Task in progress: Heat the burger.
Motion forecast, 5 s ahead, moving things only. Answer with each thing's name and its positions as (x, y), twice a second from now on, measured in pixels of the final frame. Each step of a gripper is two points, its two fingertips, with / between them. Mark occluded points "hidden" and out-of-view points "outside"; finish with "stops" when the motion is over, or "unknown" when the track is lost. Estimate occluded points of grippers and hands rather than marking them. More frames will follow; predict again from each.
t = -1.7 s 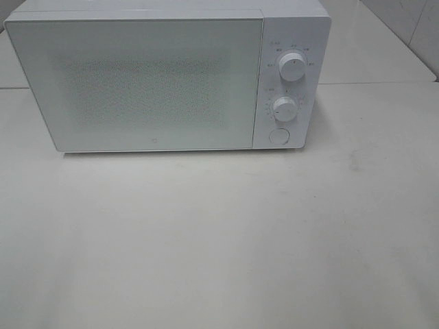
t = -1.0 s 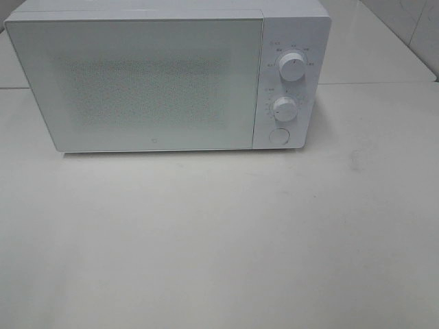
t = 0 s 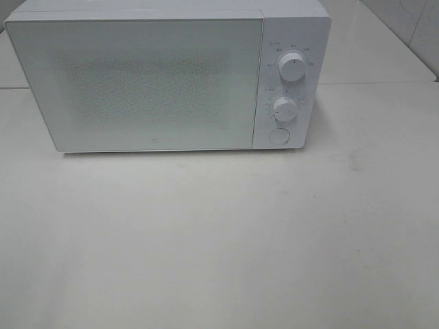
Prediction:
black robot gripper: outside outside outside outside (412, 106)/(415, 100) (381, 107)/(385, 101) (341, 123)/(346, 119) (303, 142)/(309, 140) (299, 148)/(305, 146) (304, 146)/(310, 147) (316, 151)/(318, 157)

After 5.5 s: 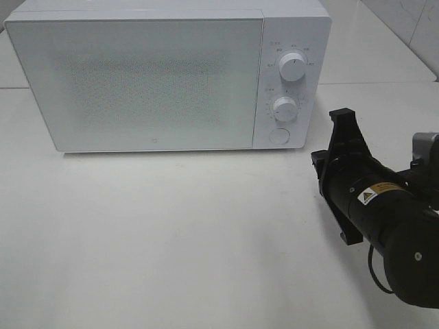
white microwave door: (145, 85) (145, 85) (145, 85) (145, 85) (145, 85) (145, 85) (134, 108) (106, 135) (97, 142) stops
black robot gripper: (315, 154)/(316, 160) (302, 150)/(303, 155) (290, 145)/(291, 150) (281, 139)/(282, 144) (278, 135)/(279, 140) (278, 133)/(279, 138) (276, 132)/(277, 137) (276, 132)/(276, 137) (277, 131)/(278, 136) (281, 146)/(282, 151) (278, 161)/(276, 167)

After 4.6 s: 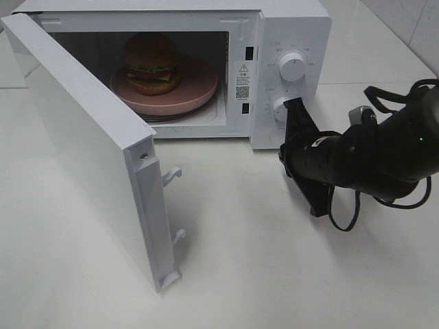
black robot gripper: (282, 149)/(283, 155) (277, 164)/(274, 170) (283, 202)/(285, 210) (303, 191)/(306, 199) (317, 171)/(322, 185) (300, 119)/(314, 165) (268, 94)/(286, 163) (233, 85)/(251, 151) (206, 80)/(222, 144) (189, 75)/(204, 137) (176, 74)/(188, 136)

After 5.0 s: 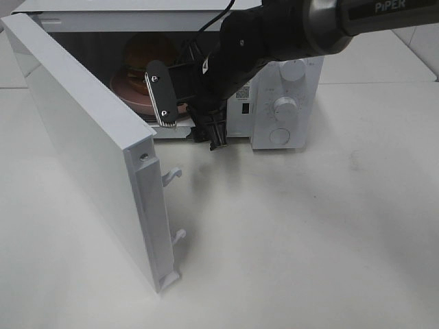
pink plate: (164, 86) (164, 86) (164, 86) (169, 90) (167, 97) (158, 110) (167, 114) (176, 118) (202, 126) (227, 139) (257, 150)
burger: (152, 64) (152, 64) (152, 64) (158, 66) (155, 73) (143, 90) (151, 94) (159, 97) (182, 102) (207, 110) (235, 115)
black robot gripper: (176, 74)/(188, 136) (170, 74)/(182, 134) (178, 89)/(187, 130) (183, 108)/(186, 119) (181, 112)/(185, 125) (187, 121)/(192, 132) (196, 128)/(201, 139) (206, 135)/(211, 146) (230, 146)/(235, 157) (258, 161)/(263, 173) (292, 182)/(297, 196)

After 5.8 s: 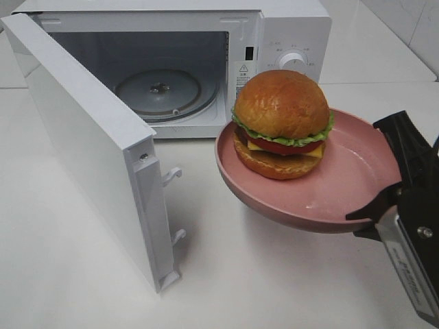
pink plate: (309, 169) (353, 164) (396, 160) (438, 156) hidden hidden hidden hidden (438, 238) stops
burger: (282, 124) (334, 123) (387, 121) (438, 120) hidden hidden hidden hidden hidden hidden hidden
black robot gripper: (346, 217)/(354, 234) outside outside outside outside outside outside outside (413, 248)/(410, 261) (412, 242)/(407, 254) (412, 233)/(405, 249)

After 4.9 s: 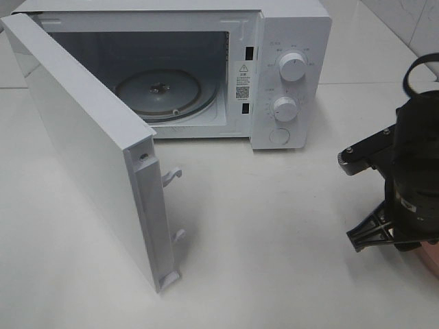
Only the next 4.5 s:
black robot gripper: (412, 236)/(405, 249) (424, 228)/(412, 252) (436, 220)/(428, 249) outside outside outside outside outside outside outside

